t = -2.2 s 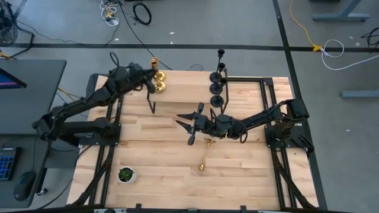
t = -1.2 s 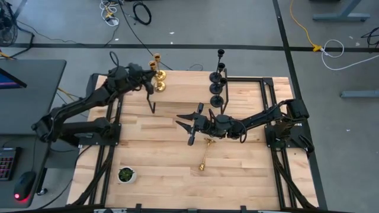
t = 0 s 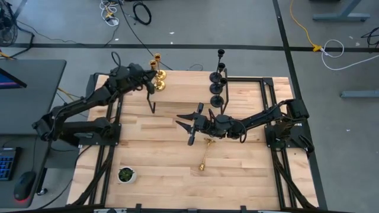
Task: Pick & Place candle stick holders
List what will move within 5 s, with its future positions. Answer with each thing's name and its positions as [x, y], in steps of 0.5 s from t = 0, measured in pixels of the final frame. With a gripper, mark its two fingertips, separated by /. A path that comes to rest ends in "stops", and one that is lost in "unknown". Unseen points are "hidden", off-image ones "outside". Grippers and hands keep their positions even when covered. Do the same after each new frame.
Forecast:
short gold candlestick holder: [205, 154] [205, 154] [205, 154] [205, 154] [205, 154] [205, 154] [205, 154] [205, 154] [205, 154] [191, 146] [175, 135]
robot's left gripper: [157, 72]/[157, 73] [156, 72]/[158, 74] [151, 76]/[155, 81] [152, 104]/[152, 109] [155, 113]/[156, 119] [160, 124]/[160, 130] stops
robot's right gripper: [175, 121]/[177, 116] [175, 121]/[177, 116] [176, 120]/[177, 115] [184, 123]/[185, 118] [203, 140]/[203, 135] [207, 156]/[205, 152] [206, 158]/[204, 154] [206, 158]/[204, 154] [204, 155]/[203, 154] [187, 148]/[187, 148] [175, 135]/[175, 134]

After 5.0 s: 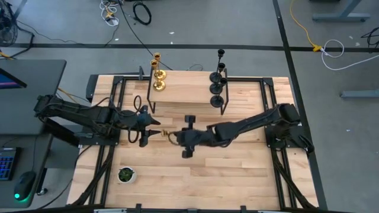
short gold candlestick holder: [175, 135] [165, 127] [173, 126] [173, 126] [173, 125] [173, 125] [173, 121] [168, 109] [162, 92] [159, 88] [156, 88]
robot's left gripper: [161, 124]/[161, 131] [163, 122]/[163, 129] [167, 118]/[167, 126] [174, 118]/[175, 126] [179, 118]/[180, 125] [180, 122]/[180, 122] [179, 119]/[179, 119] [173, 109]/[173, 109] [165, 94]/[165, 94] [163, 87]/[163, 87] [161, 90]/[161, 90]
robot's right gripper: [175, 135]/[175, 134] [162, 125]/[162, 125] [170, 124]/[170, 124] [170, 124]/[170, 124] [170, 124]/[170, 124] [170, 124]/[170, 124] [169, 122]/[170, 119] [174, 125]/[174, 122] [179, 127]/[180, 124] [180, 131]/[181, 127] [180, 131]/[181, 127]

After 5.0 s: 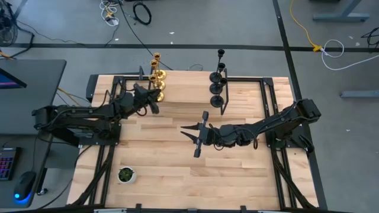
robot's left gripper: [161, 90]/[161, 90] [160, 90]/[160, 90] [162, 89]/[162, 89] [162, 88]/[162, 88] [162, 89]/[163, 89] [162, 90]/[162, 90] [159, 88]/[160, 89] [160, 88]/[161, 89] [158, 86]/[161, 90] [153, 92]/[156, 98] [147, 106]/[149, 114]
robot's right gripper: [180, 131]/[181, 127] [180, 131]/[181, 127] [180, 131]/[181, 127] [180, 131]/[181, 127] [180, 131]/[181, 127] [180, 131]/[181, 127] [180, 131]/[181, 127] [180, 131]/[181, 127] [180, 131]/[181, 128] [185, 124]/[186, 120] [212, 114]/[213, 110]

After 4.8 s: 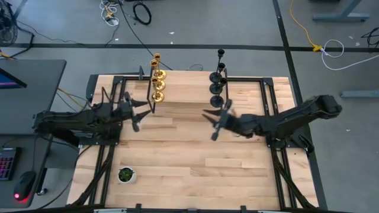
robot's left gripper: [150, 102]/[152, 109] [145, 115]/[146, 122] [144, 119]/[145, 126] [151, 123]/[150, 130] [151, 124]/[150, 131] [148, 122]/[148, 129] [147, 117]/[147, 124] [147, 111]/[147, 118] [146, 107]/[147, 114] [147, 114]/[147, 121] [147, 112]/[147, 119]
robot's right gripper: [200, 114]/[201, 111] [228, 107]/[230, 104] [239, 99]/[240, 98] [238, 100]/[240, 98] [252, 93]/[254, 91] [279, 82]/[279, 82] [274, 84]/[275, 84] [246, 132]/[245, 128] [238, 133]/[237, 129] [237, 131]/[236, 128] [236, 126]/[236, 123]

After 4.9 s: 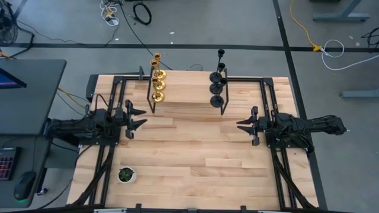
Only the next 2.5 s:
robot's left gripper: [147, 113]/[147, 120] [147, 113]/[147, 120] [147, 113]/[147, 120] [147, 113]/[148, 120] [147, 122]/[146, 130] [147, 122]/[146, 130]

